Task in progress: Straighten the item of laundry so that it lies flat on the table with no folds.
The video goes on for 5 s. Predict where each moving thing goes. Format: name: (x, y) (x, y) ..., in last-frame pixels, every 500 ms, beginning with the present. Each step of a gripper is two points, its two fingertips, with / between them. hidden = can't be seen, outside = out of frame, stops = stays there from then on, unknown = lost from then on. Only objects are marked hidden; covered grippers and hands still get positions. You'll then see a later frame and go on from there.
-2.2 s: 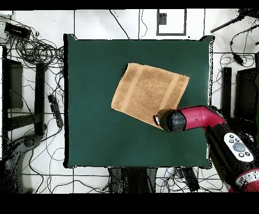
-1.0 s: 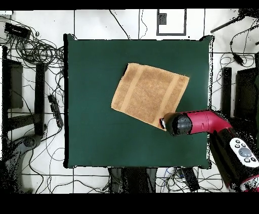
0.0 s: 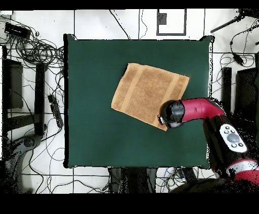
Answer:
tan towel: (149, 94) (149, 94) (149, 94) (149, 94) (149, 95) (150, 96) (151, 98) (154, 101) (166, 115) (173, 127) (173, 127)
gripper: (167, 119)/(167, 119) (167, 118)/(167, 118) (168, 118)/(168, 118) (168, 119)/(168, 119) (169, 119)/(169, 119) (169, 120)/(169, 120) (170, 120)/(170, 120) (175, 125)/(175, 125) (188, 138)/(188, 138) (194, 150)/(194, 150) (193, 150)/(193, 150)

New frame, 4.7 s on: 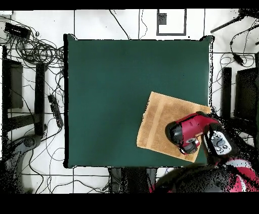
tan towel: (173, 127) (173, 127) (171, 124) (170, 121) (168, 120) (168, 119) (168, 119) (168, 119) (168, 119) (170, 120) (176, 126)
gripper: (194, 150)/(194, 150) (193, 149)/(193, 149) (189, 143)/(189, 143) (180, 133)/(180, 133) (177, 131)/(177, 131) (175, 130)/(175, 130) (177, 130)/(177, 130) (177, 130)/(177, 130) (178, 130)/(178, 130) (184, 133)/(184, 133) (200, 144)/(200, 144)

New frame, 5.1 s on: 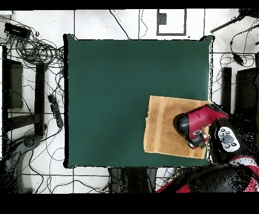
tan towel: (177, 127) (182, 131) stops
gripper: (203, 147)/(203, 147) (209, 152)/(209, 152) (210, 154)/(210, 154) (212, 150)/(212, 150) (212, 145)/(212, 145) (199, 136)/(199, 136) (194, 131)/(194, 131) (182, 124)/(182, 124) (161, 118)/(161, 118) (145, 122)/(145, 122) (147, 130)/(147, 130)

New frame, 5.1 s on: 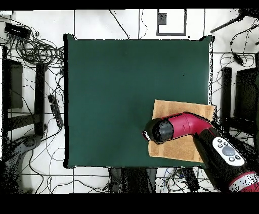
gripper: (149, 130)/(149, 130) (157, 134)/(157, 134) (157, 137)/(157, 137) (157, 137)/(157, 137) (157, 137)/(157, 137) (157, 136)/(157, 136) stops

